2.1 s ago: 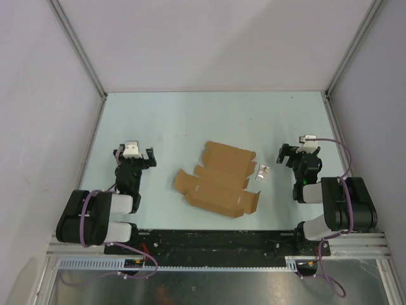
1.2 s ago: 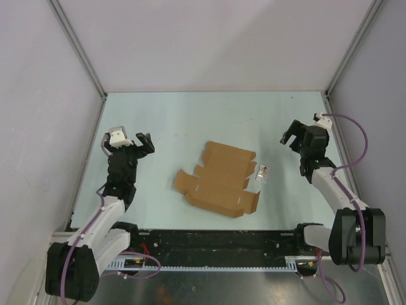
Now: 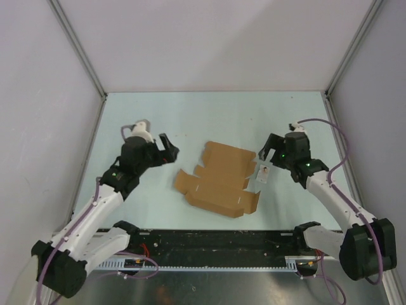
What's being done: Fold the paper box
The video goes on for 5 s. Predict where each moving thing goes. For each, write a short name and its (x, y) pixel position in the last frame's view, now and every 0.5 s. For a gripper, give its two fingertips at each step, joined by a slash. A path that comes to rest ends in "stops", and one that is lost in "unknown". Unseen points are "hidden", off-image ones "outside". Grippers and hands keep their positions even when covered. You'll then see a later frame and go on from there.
robot's left gripper: (157, 153)/(177, 149) (160, 171)/(180, 170) (162, 177)/(182, 176) (161, 179)/(180, 178) (161, 183)/(180, 182) (167, 182)/(184, 181) (174, 182)/(189, 182) (178, 194)/(192, 195) (182, 200)/(195, 200) (186, 198)/(198, 199) (186, 197)/(198, 198)
robot's right gripper: (261, 153)/(279, 160) (250, 177)/(268, 183) (253, 191)/(268, 197) (252, 197)/(264, 202) (252, 197)/(264, 202) (252, 197)/(263, 202) (246, 204)/(259, 208) (238, 213)/(249, 217) (236, 211)/(246, 214) (237, 210)/(243, 213) (239, 210)/(242, 211)

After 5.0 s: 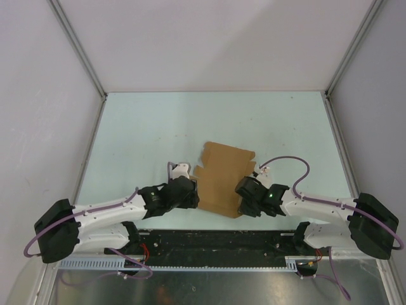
brown cardboard box blank: (220, 181) (220, 182) (220, 183) (219, 183) (219, 184) (221, 185) (223, 186) stops
robot's left gripper: (186, 198)/(198, 199) (191, 195)/(204, 197) (197, 197)/(205, 199) (199, 202)/(204, 203) (200, 204)/(204, 205) (200, 205)/(204, 206) (201, 205)/(205, 206) (202, 205)/(205, 206) (202, 206)/(205, 207) (198, 196)/(207, 198) (181, 183)/(193, 183)
robot's right gripper: (239, 211)/(242, 212) (240, 210)/(242, 211) (240, 210)/(242, 211) (240, 210)/(242, 211) (240, 210)/(242, 211) (239, 207)/(245, 209) (238, 208)/(241, 209) (234, 209)/(237, 210) (232, 211)/(236, 212) (235, 199)/(243, 201) (219, 220)/(232, 207)

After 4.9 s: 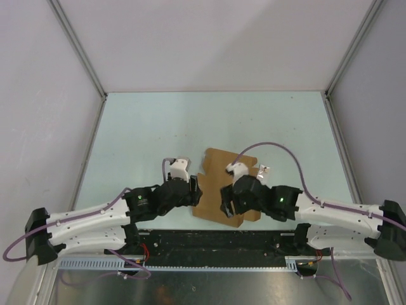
brown cardboard box blank: (225, 189) (225, 189) (225, 186) (225, 184) (230, 183) (235, 184) (237, 185) (240, 186) (241, 186) (243, 184) (245, 183)
small clear plastic packet: (263, 173) (263, 173) (263, 173) (263, 173) (272, 179) (280, 182) hidden hidden hidden hidden hidden
robot's left gripper: (189, 189)/(201, 191) (177, 184)/(189, 184) stops
robot's right gripper: (222, 208)/(235, 201) (216, 228)/(226, 212) (216, 225)/(223, 213) (218, 218)/(221, 212) (219, 209)/(220, 208) (219, 202)/(219, 202) (223, 202)/(224, 202) (224, 202)/(225, 201) (225, 200)/(226, 200) (227, 199)/(228, 198) (228, 200)/(233, 198)

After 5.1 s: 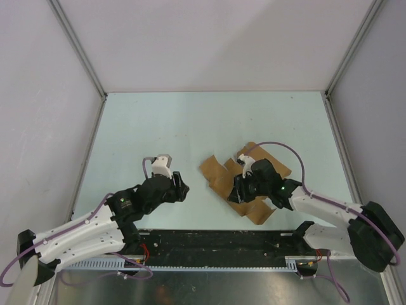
brown cardboard box blank: (246, 182) (246, 182) (246, 182) (246, 182) (239, 182) (225, 184) (211, 177) stops
robot's left gripper: (176, 186)/(187, 187) (176, 186)/(187, 187) (176, 185)/(188, 186) (175, 184)/(187, 185) (175, 180)/(188, 182) (175, 178)/(188, 180) (183, 175)/(197, 178) (200, 166)/(208, 168) (206, 171)/(211, 173) (204, 179)/(209, 181) (204, 179)/(209, 181)
robot's right gripper: (228, 199)/(233, 196) (249, 183)/(261, 187) (268, 190)/(281, 199) (264, 190)/(271, 195) (263, 190)/(264, 190) (250, 176)/(250, 176) (230, 167)/(238, 164) (254, 161)/(261, 161) (262, 176)/(266, 176) (256, 176)/(260, 177) (247, 179)/(251, 179)

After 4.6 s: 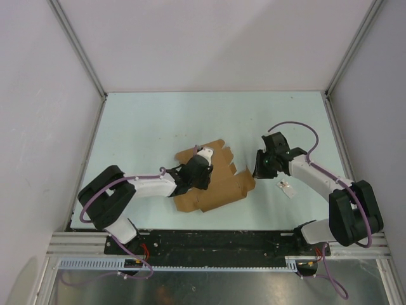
robot's right gripper: (253, 176)/(257, 177) (244, 181)/(248, 181) (244, 184)/(248, 184) (243, 184)/(248, 184) (246, 187)/(251, 186) (244, 195)/(249, 194) (248, 188)/(254, 188) (246, 179)/(251, 180) (241, 184)/(245, 184) (242, 181)/(248, 182) (245, 179)/(260, 184)

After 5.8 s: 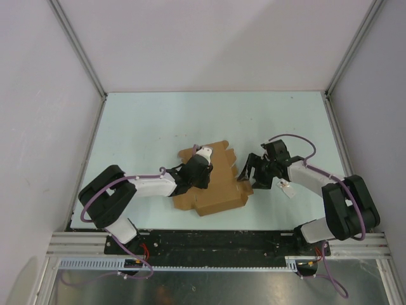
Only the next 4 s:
robot's left gripper: (204, 179)/(209, 180) (205, 179)/(209, 180) (205, 179)/(209, 180) (205, 179)/(209, 180) (205, 179)/(209, 180) (204, 179)/(209, 180) (204, 174)/(209, 175) (200, 168)/(206, 170) (195, 165)/(202, 166)
robot's right gripper: (238, 180)/(251, 186) (234, 177)/(247, 184) (226, 182)/(240, 187) (222, 186)/(236, 191) (220, 187)/(234, 191) (229, 178)/(245, 181) (242, 182)/(260, 187) (236, 209)/(251, 219) (224, 203)/(234, 214)

